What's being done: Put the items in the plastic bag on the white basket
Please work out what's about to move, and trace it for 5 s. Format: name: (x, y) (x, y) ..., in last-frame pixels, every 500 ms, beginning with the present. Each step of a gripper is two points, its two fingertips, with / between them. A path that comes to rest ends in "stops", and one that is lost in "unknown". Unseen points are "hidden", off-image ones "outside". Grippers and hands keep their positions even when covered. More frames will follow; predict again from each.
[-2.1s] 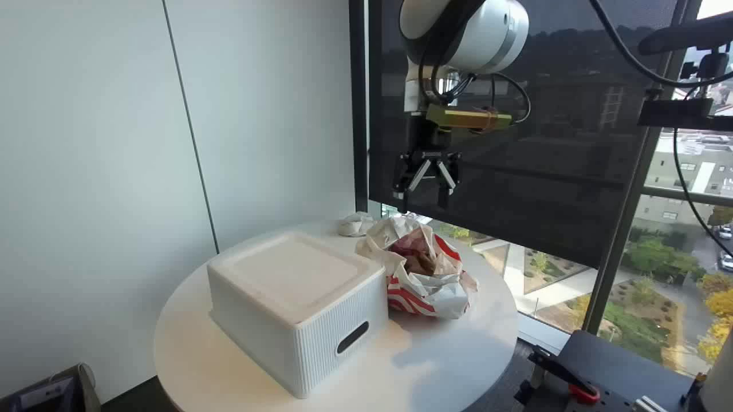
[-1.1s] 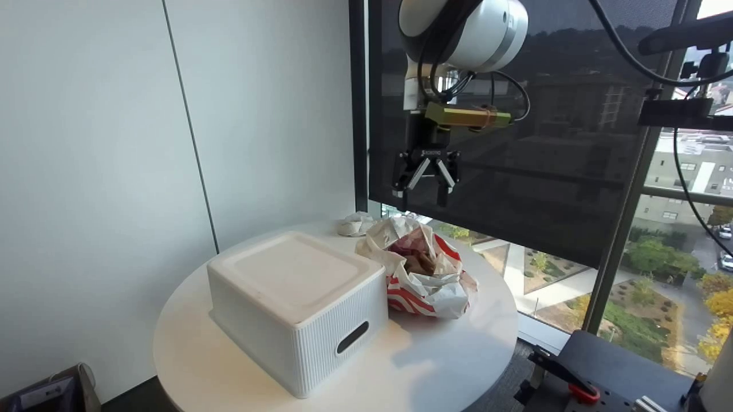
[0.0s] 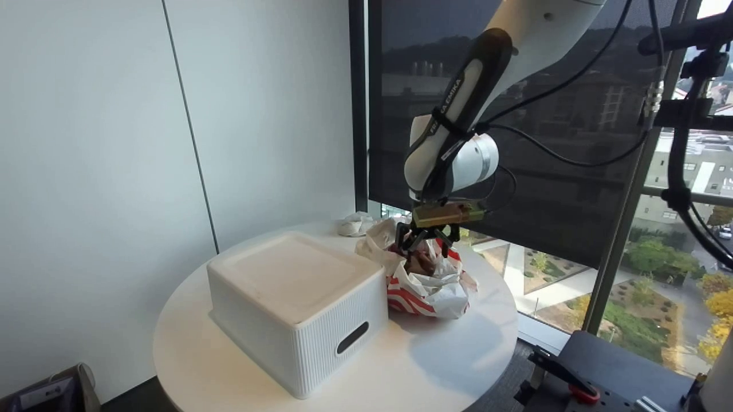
brown plush toy: (419, 264) (419, 267) (418, 269) (418, 271) (418, 272) (417, 274) stops
gripper: (443, 256)/(410, 261) (445, 250)/(415, 256) (437, 267)/(405, 271) (428, 269)/(397, 274) (422, 282)/(396, 285) (423, 283)/(414, 284) (428, 267)/(422, 269) (431, 249)/(419, 252) (426, 268)/(397, 272) (414, 274)/(384, 275) (410, 277)/(397, 277)

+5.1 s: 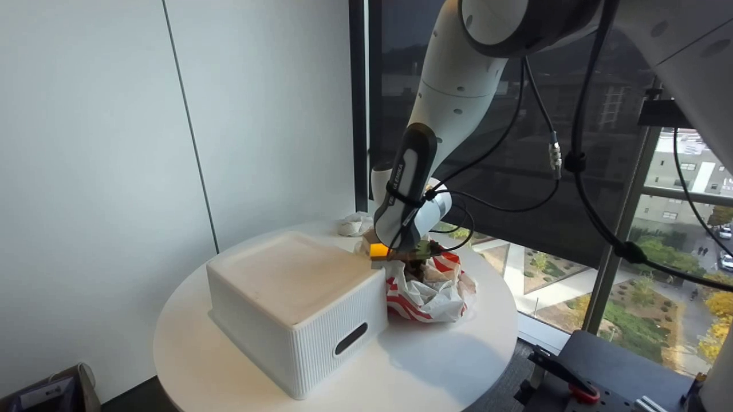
brown plush toy: (417, 279) (423, 268) (428, 256) (402, 220) (361, 233) (330, 245) (303, 254) (277, 263) stops
gripper: (409, 276)/(398, 277) (414, 273)/(409, 274) (438, 248)/(434, 249) (408, 206)/(403, 207) (360, 216)/(355, 217) (322, 242)/(317, 243) (287, 251)/(281, 253) (290, 247)/(268, 253) (332, 218)/(297, 226) (400, 227)/(365, 232) (442, 238)/(408, 240)

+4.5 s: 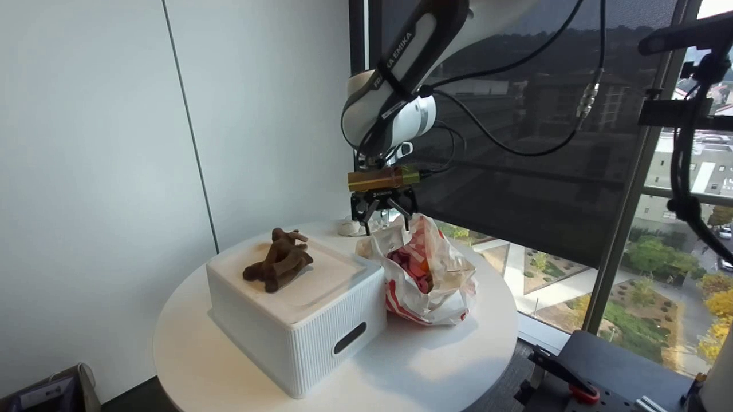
pink cloth: (409, 267) (409, 267) (409, 269) (407, 267) (407, 269) (408, 272) hidden (408, 276) (409, 269) (413, 253) (390, 232)
red plush vegetable with green leaves: hidden hidden hidden hidden hidden hidden hidden hidden hidden (391, 244) (365, 215)
gripper: (404, 228)/(369, 233) (444, 240)/(410, 241) (444, 258)/(413, 259) (424, 247)/(396, 247) (418, 249)/(390, 249) (417, 265)/(390, 263) (410, 271)/(394, 269) (400, 265)/(396, 265) (405, 256)/(400, 257) (410, 228)/(405, 230) (381, 183)/(376, 186)

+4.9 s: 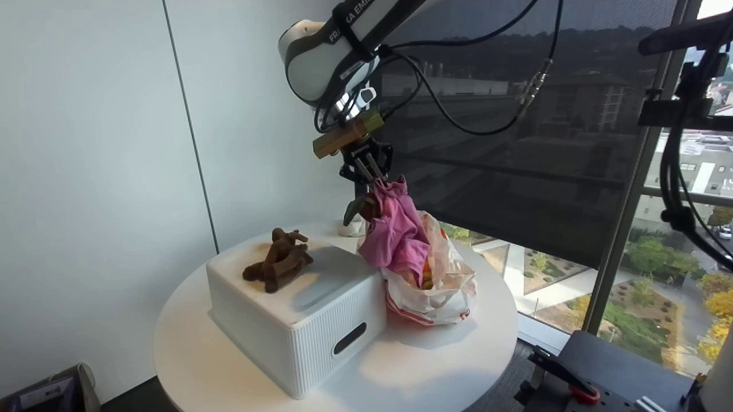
pink cloth: (394, 231) (361, 241) (328, 250) (298, 258) (296, 256) stops
red plush vegetable with green leaves: (371, 213) (329, 232) (288, 252) (248, 270) (243, 265) stops
gripper: (387, 188)/(383, 191) (329, 174)/(324, 175) (278, 223)/(273, 224) (252, 237)/(244, 238) (275, 227)/(248, 230) (284, 212)/(245, 209) (330, 194)/(293, 189) (383, 191)/(346, 188) (417, 219)/(381, 215) (426, 252)/(392, 249) (423, 259)/(391, 258)

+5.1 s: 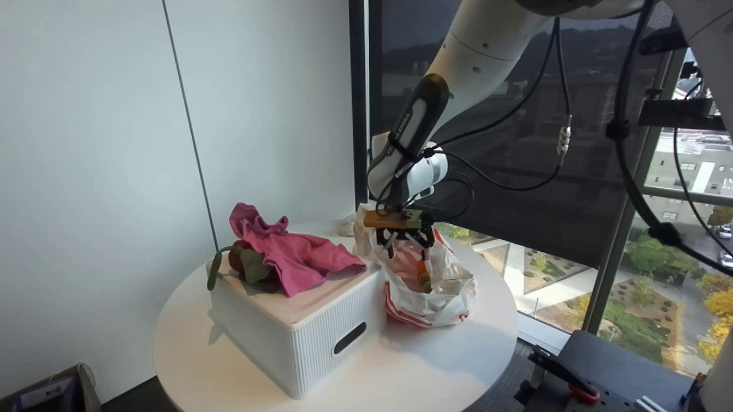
orange: (427, 278) (427, 279) (427, 280) (427, 280) hidden hidden hidden hidden (409, 260) (377, 259) (344, 258)
gripper: (423, 258)/(393, 257) (431, 268)/(403, 266) (411, 262)/(383, 259) (414, 270)/(387, 267) (429, 261)/(402, 260) (444, 260)/(416, 260) (453, 269)/(425, 270) (446, 272)/(426, 274) (422, 258)/(401, 260) (412, 238)/(388, 245) (375, 225)/(346, 232)

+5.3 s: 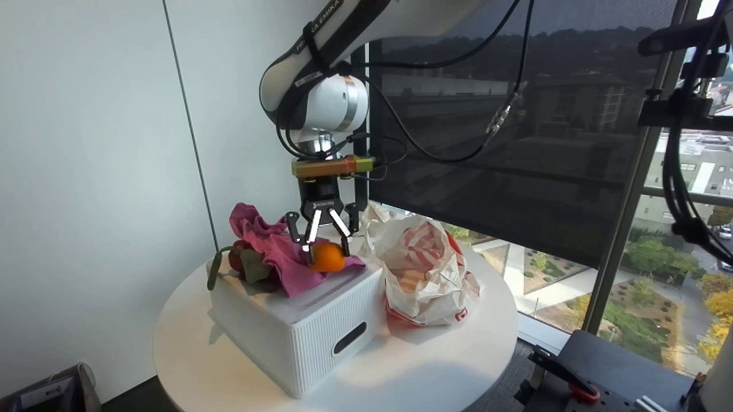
orange: (326, 257) (309, 267) (294, 276) stops
gripper: (348, 254)/(317, 260) (315, 286)/(286, 295) (327, 279)/(286, 289) (357, 245)/(315, 249) (394, 232)/(356, 234) (424, 248)/(389, 250) (433, 266)/(400, 268) (425, 272)/(395, 275) (434, 272)/(404, 275) (449, 270)/(419, 273) (453, 281)/(424, 284)

